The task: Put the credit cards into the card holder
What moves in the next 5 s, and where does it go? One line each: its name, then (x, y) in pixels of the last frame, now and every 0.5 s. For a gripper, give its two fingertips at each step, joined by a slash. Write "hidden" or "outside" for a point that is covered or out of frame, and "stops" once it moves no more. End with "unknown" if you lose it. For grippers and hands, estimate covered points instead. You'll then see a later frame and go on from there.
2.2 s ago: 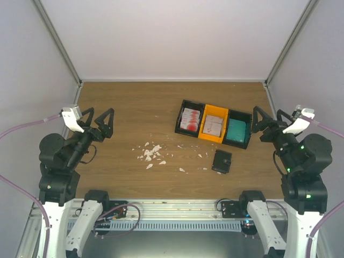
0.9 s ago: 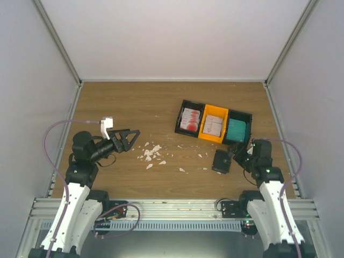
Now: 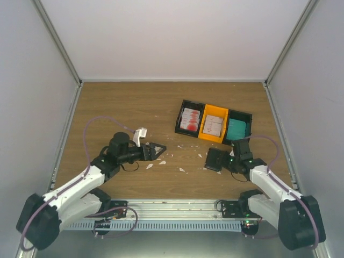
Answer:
black card holder wallet: (214, 160) (204, 156) (196, 154) (187, 156) (185, 157) (184, 156) (183, 155) (183, 154) (183, 153) (183, 153) (180, 155)
robot's left gripper: (155, 148)/(166, 148) (171, 164)/(182, 163) (181, 153)/(191, 153) (181, 157)/(187, 155) (182, 159)/(182, 159) (181, 158)/(182, 157) (180, 159)/(181, 159) (180, 154)/(181, 154) (180, 154)/(181, 154) (180, 154)/(181, 154) (171, 156)/(179, 156)
robot's right gripper: (216, 158)/(223, 163) (207, 158)/(212, 159) (199, 155)/(204, 156) (191, 157)/(195, 157) (187, 157)/(193, 157) (185, 155)/(196, 153) (184, 156)/(194, 154) (197, 155)/(205, 154) (191, 153)/(199, 152) (191, 157)/(194, 156) (190, 155)/(191, 155)

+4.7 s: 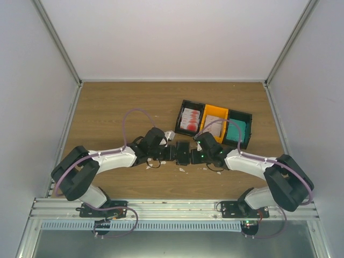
black card holder wallet: (183, 153) (178, 156) (174, 151) (173, 152) (177, 153) stops
robot's left gripper: (178, 155)/(181, 155) (165, 156)/(177, 156) (161, 152)/(174, 152) (160, 150)/(170, 149) (164, 152)/(171, 152) (168, 153)/(173, 153) (167, 153)/(175, 153) (172, 154)/(180, 154) (181, 154)/(188, 155) (184, 154)/(190, 154) (186, 154)/(192, 154)
robot's right gripper: (190, 156)/(191, 156) (189, 156)/(190, 156) (183, 153)/(184, 153) (188, 153)/(188, 153) (197, 156)/(198, 156) (199, 157)/(199, 157) (199, 157)/(199, 157) (196, 157)/(197, 157) (195, 155)/(202, 155) (192, 157)/(200, 156) (189, 161)/(197, 160)

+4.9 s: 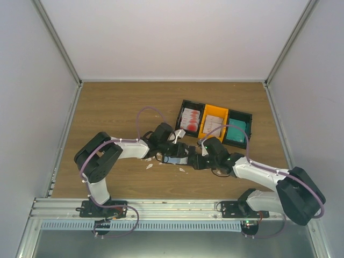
robot's left gripper: (186, 154)/(192, 154) (188, 155)/(193, 154) (192, 156)/(198, 155) (190, 156)/(198, 155) (188, 156)/(195, 155) (180, 151)/(189, 152) (168, 135)/(177, 134) (171, 131)/(178, 130) stops
robot's right gripper: (189, 161)/(197, 160) (195, 156)/(203, 156) (201, 152)/(210, 153) (201, 150)/(210, 151) (202, 143)/(211, 143) (206, 112)/(214, 111) (190, 107)/(195, 104) (186, 124)/(190, 120) (185, 127)/(189, 122) stops

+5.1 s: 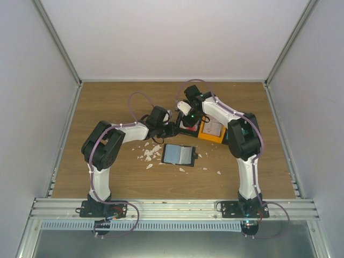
red and white credit card: (190, 122) (190, 122) (190, 122) (190, 122) (190, 122) (190, 122) (190, 122) (190, 122) (190, 122) (189, 122) (193, 116)
red and white credit card: (189, 123) (189, 123) (189, 123) (189, 123) (189, 123) (189, 123) (189, 123) (189, 123) (189, 123) (189, 123) (193, 116)
robot's left gripper: (174, 132)/(179, 131) (174, 132)/(179, 131) (173, 132)/(178, 131) (170, 132)/(175, 130) (169, 131)/(175, 130) (169, 131)/(174, 129) (169, 131)/(174, 129) (169, 131)/(174, 129) (169, 131)/(174, 129) (169, 131)/(174, 129) (170, 126)/(178, 123)
robot's right gripper: (184, 126)/(188, 123) (184, 128)/(187, 126) (184, 131)/(187, 128) (183, 133)/(187, 128) (182, 133)/(186, 129) (183, 131)/(186, 128) (184, 130)/(187, 127) (184, 130)/(188, 126) (184, 131)/(186, 128) (186, 125)/(186, 125) (192, 113)/(193, 112)

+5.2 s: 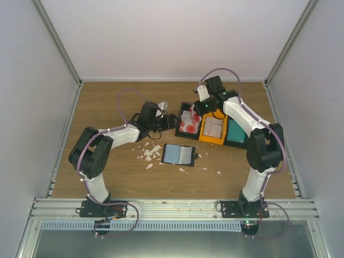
red and white credit card: (195, 113) (194, 115) (196, 116) (197, 116) (196, 116) (196, 116) (195, 115) (194, 113) (195, 111) (201, 108) (198, 114)
red and white credit card: (195, 113) (194, 115) (195, 116) (197, 116) (196, 116) (196, 116) (194, 115) (194, 113) (189, 112) (186, 115) (184, 121)
robot's left gripper: (172, 123)/(181, 121) (183, 121)/(191, 119) (192, 118)/(195, 116) (195, 115)/(195, 115) (194, 115)/(194, 115) (194, 115)/(194, 115) (193, 114)/(193, 114) (192, 113)/(192, 113) (187, 113)/(188, 112) (185, 114)/(186, 113) (182, 116)/(189, 115)
robot's right gripper: (195, 110)/(195, 110) (198, 109)/(198, 109) (197, 111)/(197, 111) (202, 109)/(204, 111) (203, 111)/(204, 112) (202, 112)/(203, 112) (200, 113)/(200, 113) (199, 111)/(199, 111) (199, 108)/(199, 109) (206, 106)/(206, 106) (204, 110)/(204, 110)

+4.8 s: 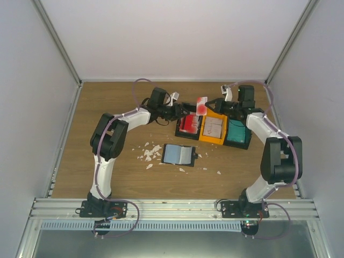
red and white credit card: (202, 106) (192, 125) (186, 139) (187, 145) (185, 149) (183, 153) (181, 155) (179, 155) (179, 156) (179, 157) (179, 160)
robot's left gripper: (185, 116)/(190, 114) (175, 119)/(185, 118) (167, 143)/(177, 142) (161, 148)/(170, 148) (162, 155)/(168, 154) (163, 154)/(168, 154) (164, 154)/(167, 154) (164, 155)/(166, 155) (165, 156)/(167, 156) (165, 159)/(167, 159) (165, 162)/(168, 161)
robot's right gripper: (206, 105)/(206, 105) (196, 120)/(197, 120) (187, 138)/(187, 138) (191, 143)/(192, 143) (188, 147)/(188, 147) (187, 153)/(187, 153) (185, 152)/(185, 152) (182, 151)/(182, 152) (179, 151)/(180, 151) (181, 152)/(184, 154) (183, 159)/(184, 160)

